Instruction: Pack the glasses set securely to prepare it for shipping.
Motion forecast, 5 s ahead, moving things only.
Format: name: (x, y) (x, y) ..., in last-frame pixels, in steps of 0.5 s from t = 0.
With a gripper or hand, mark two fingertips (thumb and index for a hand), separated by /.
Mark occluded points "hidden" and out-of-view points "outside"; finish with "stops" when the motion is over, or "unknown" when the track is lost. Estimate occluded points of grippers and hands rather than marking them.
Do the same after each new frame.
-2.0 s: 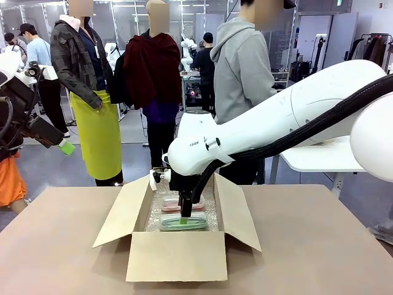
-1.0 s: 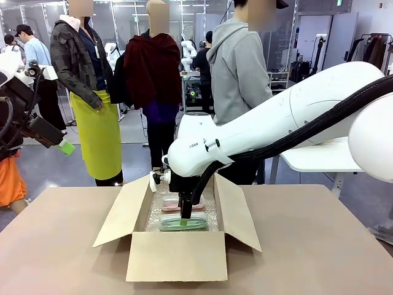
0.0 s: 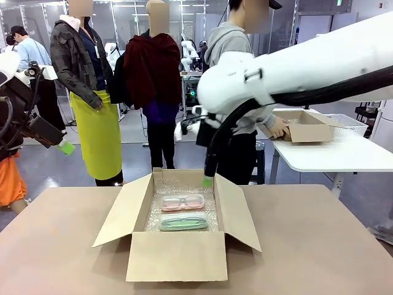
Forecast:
robot's left gripper: (72, 151)/(54, 144) (72, 151)/(54, 144) (72, 151)/(54, 144) (72, 151)/(54, 144) (72, 151)/(54, 144) (72, 151)/(54, 144) (73, 153)/(56, 147) (78, 163)/(60, 165) (79, 171)/(65, 180) (81, 176)/(67, 185) (89, 173)/(78, 189)
robot's right gripper: (208, 172)/(206, 185) (264, 171)/(252, 181) (328, 177)/(307, 183) (367, 172)/(342, 176) stops

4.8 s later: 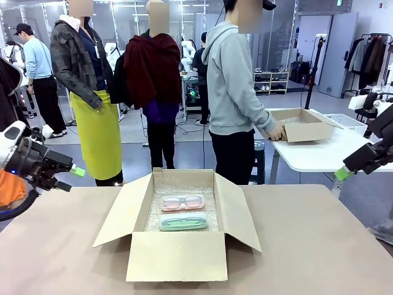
cardboard box with bubble wrap lining: (179, 225) (179, 225) (179, 225) (179, 225) (179, 225) (179, 225) (179, 225) (178, 224) (179, 225) (176, 226) (155, 228)
green glasses case: (184, 222) (184, 222) (184, 222) (184, 222) (184, 222) (184, 222) (184, 222) (184, 222) (185, 222) (183, 223) (164, 225)
pink glasses case: (182, 202) (182, 202) (182, 202) (182, 202) (182, 202) (182, 202) (182, 202) (182, 202) (184, 203) (183, 204) (166, 205)
robot's left gripper: (84, 175)/(71, 188) (92, 171)/(85, 190) (98, 182)/(93, 201) (104, 190)/(101, 211) (106, 192)/(104, 213) (114, 198)/(111, 219) (118, 210)/(118, 211) (113, 205)/(113, 207) (113, 204)/(113, 204) (113, 204)/(113, 205) (92, 202)/(92, 203)

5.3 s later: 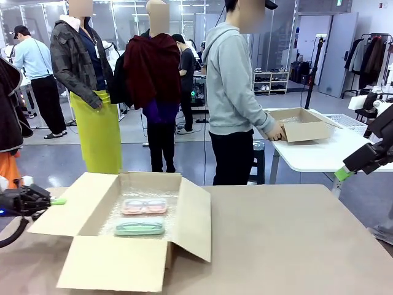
cardboard box with bubble wrap lining: (130, 229) (92, 226) (62, 225) (59, 224) stops
green glasses case: (140, 226) (103, 224) (75, 223) (71, 222) stops
pink glasses case: (144, 206) (109, 204) (83, 204) (79, 203) stops
cardboard box with bubble wrap lining: (300, 125) (298, 122) (292, 117) (267, 109) (231, 117) (228, 135) (222, 178) (203, 207) (192, 224) stops
hand on the left: (283, 124)/(285, 136) (278, 121)/(279, 131) (265, 116)/(264, 124) (229, 109)/(227, 117) (184, 113)/(181, 122) (167, 125)/(164, 136) (176, 131)/(171, 140) (167, 145)/(161, 150) (151, 169)/(147, 170) (155, 176)/(151, 178) (168, 178)/(164, 181)
hand on the right: outside outside (274, 99)/(272, 105) (280, 83)/(282, 89) (271, 96)/(277, 99) (272, 117)/(279, 121) (261, 151)/(268, 152) (231, 168)/(238, 170) (230, 171)/(237, 175) (248, 168)/(253, 173) (248, 161)/(251, 167)
robot's left gripper: (65, 203)/(65, 204) (22, 207)/(22, 208) outside outside outside outside outside outside outside (4, 136)/(9, 127) (37, 157)/(39, 146)

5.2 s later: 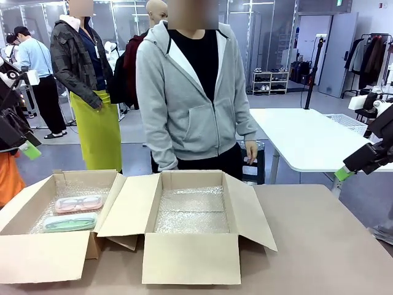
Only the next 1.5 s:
hand on the left: (173, 178)/(169, 182) (204, 173)/(199, 179) (234, 170)/(229, 177) (247, 167)/(242, 173)
hand on the right: (248, 158)/(251, 164) (254, 156)/(255, 162) (257, 151)/(257, 156) (255, 146)/(256, 151)

